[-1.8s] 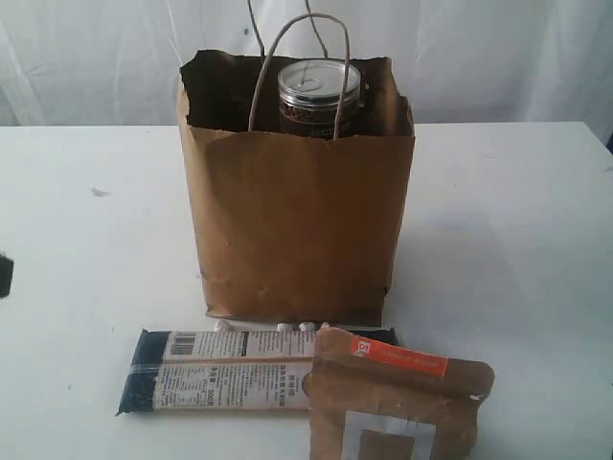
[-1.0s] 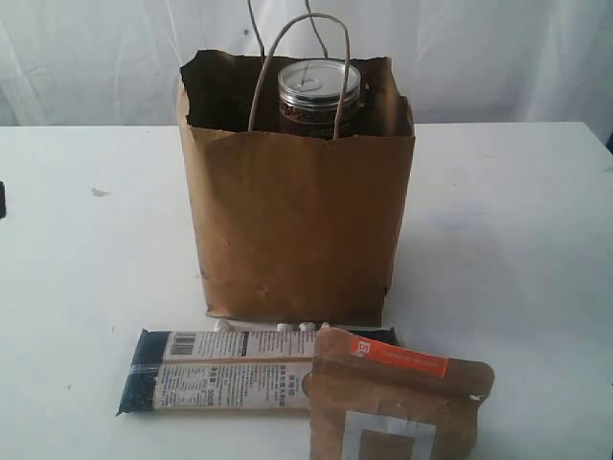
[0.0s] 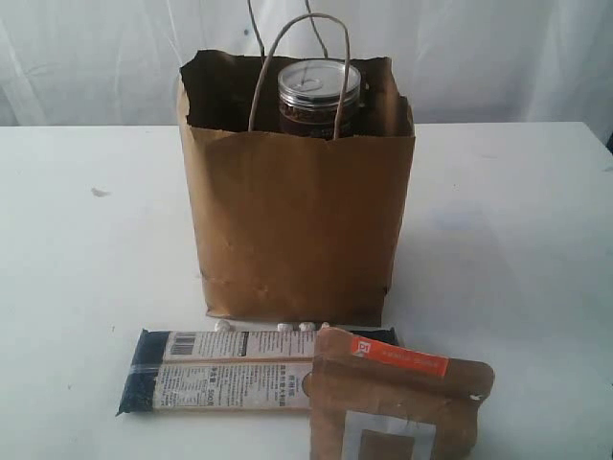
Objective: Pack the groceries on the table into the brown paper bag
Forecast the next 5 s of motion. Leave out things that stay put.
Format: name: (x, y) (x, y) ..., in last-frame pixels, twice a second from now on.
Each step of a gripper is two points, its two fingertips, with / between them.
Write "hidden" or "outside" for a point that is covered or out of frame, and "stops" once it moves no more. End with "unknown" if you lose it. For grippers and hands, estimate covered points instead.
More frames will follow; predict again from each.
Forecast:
brown pouch with orange label: (397, 406) (397, 406) (397, 406) (397, 406) (397, 406) (397, 406) (397, 406) (397, 406) (396, 404) (424, 299) (471, 124)
robot's right gripper: outside outside outside outside outside (537, 327)/(582, 251) (438, 408)/(450, 319) (399, 427)/(407, 350) (397, 426)/(401, 389) (384, 377)/(395, 346) (484, 132)/(509, 105)

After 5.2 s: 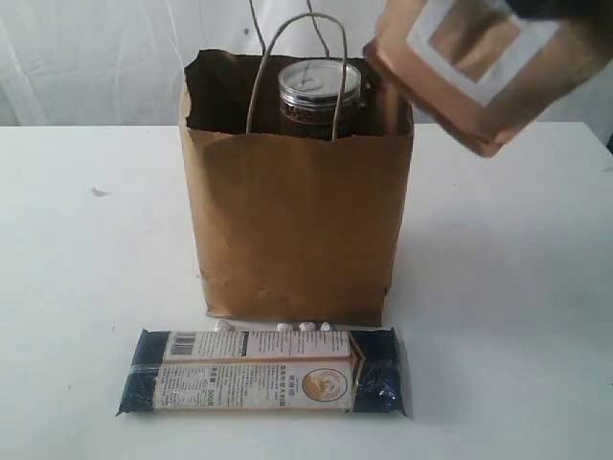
brown pouch with orange label: (490, 54) (441, 4) (299, 10) (247, 13) (223, 30) (246, 49) (257, 73) (266, 110) (261, 117) (260, 111) (262, 107)
dark jar with silver lid: (319, 120) (319, 120) (319, 120) (319, 120) (319, 120) (323, 120) (332, 120) (341, 122) (333, 121) stops
robot's right gripper: outside outside outside outside outside outside (270, 30)/(299, 30) (269, 105)/(295, 102) (213, 110)/(278, 109) (198, 72)/(266, 74) outside

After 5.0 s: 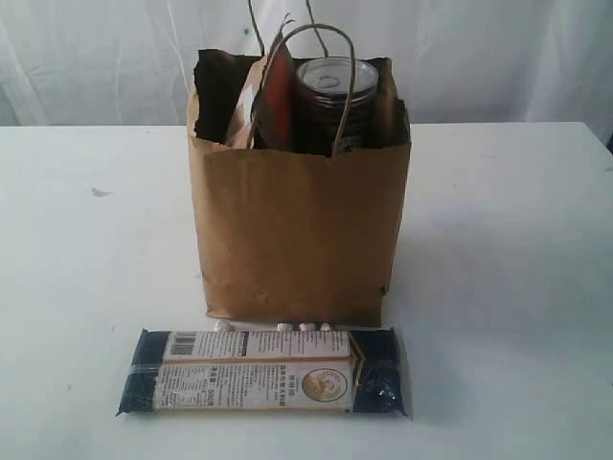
robot's right gripper: outside outside outside outside outside outside outside outside (376, 134)/(418, 82) (392, 448)/(416, 356) (363, 447)/(369, 364)

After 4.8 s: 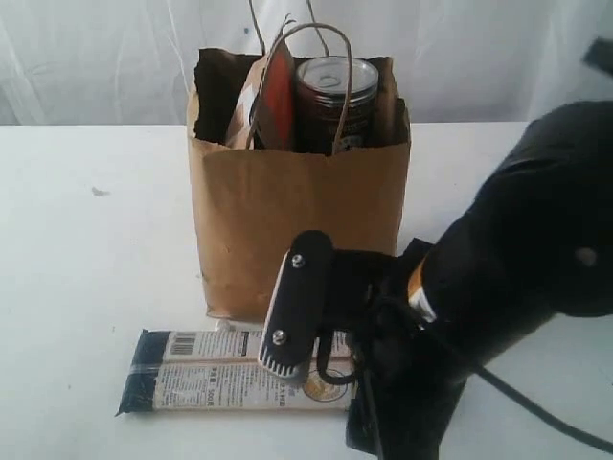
long blue and white noodle packet: (262, 372) (262, 372) (262, 372) (262, 370) (257, 391) (258, 445) (260, 456) stops
robot's right gripper: (363, 448)/(375, 358) (365, 433)/(361, 358) (373, 418)/(370, 350) (372, 413)/(372, 374) outside/(379, 434) outside outside outside/(315, 392) outside/(218, 389) outside/(198, 394) outside/(206, 408)

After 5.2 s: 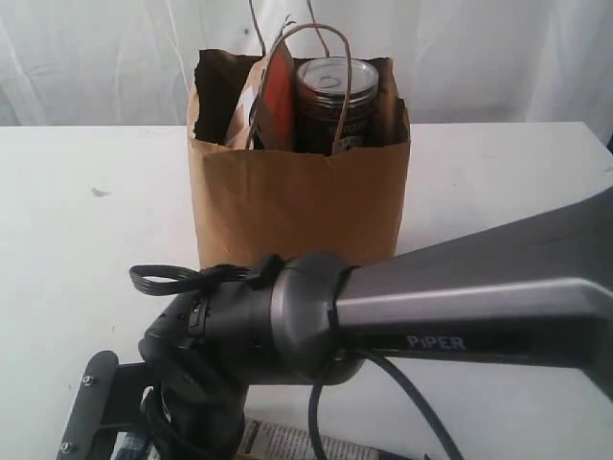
long blue and white noodle packet: (261, 456) (261, 458) (198, 401) (187, 299) (305, 185) (430, 57) (409, 34) (372, 38) (384, 32) (414, 29) (401, 35)
robot's right gripper: outside/(210, 412) outside/(204, 437) (112, 401)/(141, 351) (109, 326)/(155, 275) (262, 121)/(318, 86) outside outside outside outside outside outside

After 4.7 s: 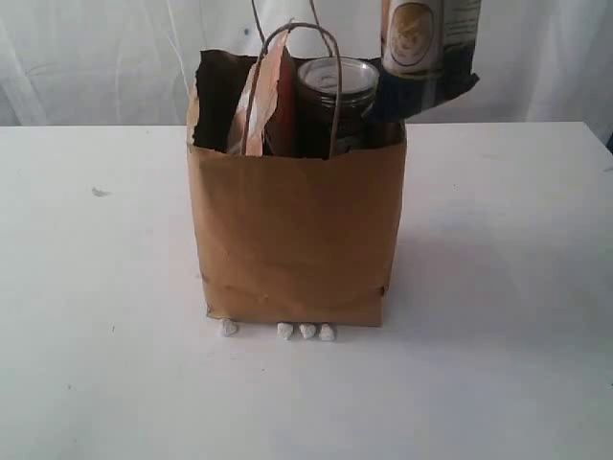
brown pouch with orange label: (262, 112) (263, 117) (264, 123) (266, 137) (268, 151) (284, 162) (259, 167) (253, 170) (256, 182) stops
long blue and white noodle packet: (427, 29) (384, 38) (340, 48) (338, 91) (335, 134) (335, 149) (325, 169) (328, 188) (335, 206) stops
brown paper bag: (296, 191) (295, 191) (293, 192) (294, 193) (294, 195) (298, 195) (289, 198) stops
small white ball: (284, 331) (284, 331) (284, 332) (284, 335) (284, 338) (284, 339) (284, 342) (282, 347) (269, 400) stops
small white ball: (307, 330) (307, 331) (307, 332) (308, 335) (308, 338) (308, 340) (309, 344) (310, 353) (334, 410) stops
small white ball: (327, 332) (327, 333) (328, 333) (328, 336) (328, 338) (329, 340) (329, 343) (329, 348) (311, 359) stops
robot's right gripper: outside outside outside outside (300, 55)/(352, 46) (314, 75)/(363, 66) (282, 87)/(328, 82) (275, 108)/(335, 102) (314, 30)/(399, 19) outside outside

